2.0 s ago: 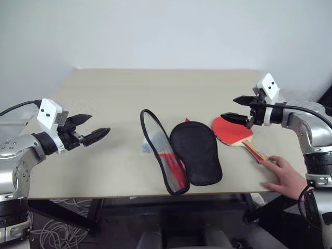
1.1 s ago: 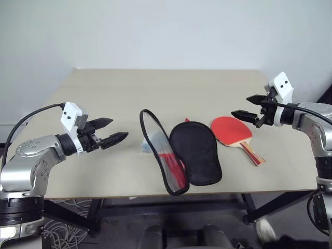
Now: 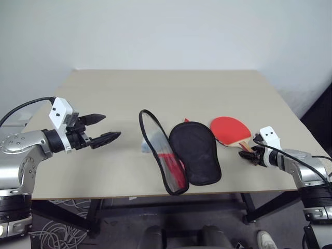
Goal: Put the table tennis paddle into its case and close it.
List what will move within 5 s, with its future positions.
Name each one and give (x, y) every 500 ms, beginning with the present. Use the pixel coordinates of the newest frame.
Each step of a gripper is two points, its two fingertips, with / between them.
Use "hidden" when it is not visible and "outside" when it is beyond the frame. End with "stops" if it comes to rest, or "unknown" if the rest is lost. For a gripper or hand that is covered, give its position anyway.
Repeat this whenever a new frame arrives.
red table tennis paddle: (235, 137) (224, 120) (203, 140) (197, 143) (195, 143) (196, 144) stops
red and black paddle case: (182, 153) (181, 153) (181, 153) (181, 152) (181, 152) (180, 153) (184, 152) (196, 146) (197, 150) stops
left gripper: (106, 117)/(121, 133) (110, 116)/(124, 133) (113, 118)/(127, 135) (116, 120)/(129, 136) (117, 124)/(130, 140) (117, 125)/(130, 142) (134, 122)/(147, 138) (173, 114)/(187, 129) (187, 143)/(195, 147) (189, 165)/(193, 164) (189, 171)/(194, 170)
right gripper: (250, 148)/(239, 153) (236, 136)/(227, 137) (217, 155)/(209, 158) (209, 154)/(202, 157) (207, 152)/(200, 155) (213, 131)/(201, 145) (236, 100)/(218, 115) (253, 81)/(232, 86) (251, 87)/(231, 90) (249, 92)/(229, 94) (247, 97)/(227, 98)

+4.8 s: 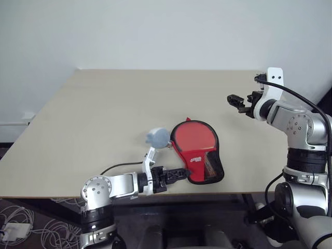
red table tennis paddle: (197, 146) (198, 147) (199, 147) (198, 147) (199, 155) (201, 168) (201, 173) stops
red and black paddle case: (197, 151) (198, 152) (199, 152) (198, 152) (198, 161) (200, 175) (201, 181) stops
left gripper: (186, 172)/(190, 172) (194, 169)/(199, 167) (199, 168)/(205, 164) (196, 169)/(200, 167) (194, 180)/(196, 179) (193, 198)/(196, 197) (193, 203)/(195, 202) (191, 201)/(197, 200) (176, 150)/(187, 151) (160, 116)/(173, 118) (156, 128)/(169, 128)
right gripper: (247, 96)/(227, 98) (246, 98)/(226, 99) (244, 98)/(224, 99) (242, 98)/(222, 98) (239, 98)/(219, 98) (234, 98)/(215, 98) (232, 98)/(213, 98) (230, 98)/(211, 99) (225, 98)/(206, 99) (220, 99)/(202, 100) (216, 103)/(198, 106)

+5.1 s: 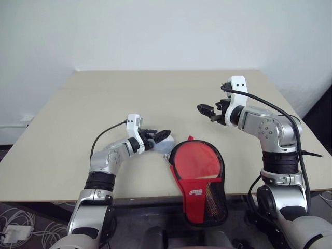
red and black paddle case: (200, 181) (200, 181) (200, 181) (197, 179) (194, 177) stops
blue and white plush zipper charm: (163, 143) (162, 150) (161, 148) (154, 144) (149, 142) (150, 142) (152, 140) (158, 132) (170, 127) (191, 127) (197, 132)
left gripper: (158, 132)/(171, 132) (157, 145)/(170, 146) (160, 145)/(164, 144) (153, 141)/(157, 139) (148, 139)/(151, 136) (149, 139)/(152, 137) (151, 137)/(154, 135) (156, 129)/(160, 127) (169, 124)/(173, 123) (191, 124)/(195, 123) (192, 125)/(197, 128)
right gripper: (215, 104)/(197, 107) (216, 107)/(198, 109) (217, 108)/(199, 112) (210, 120)/(194, 127) (200, 130)/(188, 141) (189, 144)/(184, 148) (182, 151)/(179, 154) (180, 153)/(177, 155) (179, 155)/(177, 157) (179, 156)/(177, 158) (179, 158)/(177, 161)

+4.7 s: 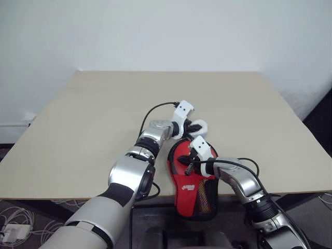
blue and white plush zipper charm: (198, 129) (197, 134) (196, 138) (197, 138) (197, 137) (198, 134) (199, 131) (208, 128) (228, 135) (244, 153) (248, 171)
left gripper: (198, 127)/(202, 127) (188, 123)/(193, 130) (179, 126)/(186, 135) (177, 147)/(182, 150) (184, 152)/(188, 155) (188, 154)/(192, 156) (191, 155)/(195, 157) (194, 156)/(197, 158) stops
right gripper: (179, 157)/(177, 159) (179, 158)/(177, 162) (184, 152)/(179, 160) (201, 123)/(190, 139) (198, 127)/(189, 140) (199, 125)/(192, 134) (200, 123)/(196, 129) (209, 121)/(207, 125) (232, 128)/(229, 132) (248, 146)/(245, 151) (252, 162)/(249, 170)

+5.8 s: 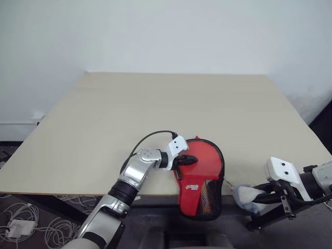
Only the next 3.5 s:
blue and white plush zipper charm: (250, 198) (243, 196) (235, 197) (229, 206) (231, 236) (229, 234) (224, 238) (222, 239)
left gripper: (195, 157)/(198, 160) (193, 157)/(197, 159) (193, 157)/(197, 159) (192, 157)/(196, 159) (192, 158)/(195, 161) (192, 158)/(196, 160) (171, 135)/(181, 144) (139, 113)/(157, 126)
right gripper: (252, 188)/(252, 200) (244, 185)/(244, 198) (235, 185)/(236, 198) (230, 194)/(232, 208) (232, 228)/(238, 241) (225, 196)/(233, 227) (216, 142)/(214, 167) (209, 119)/(199, 134)

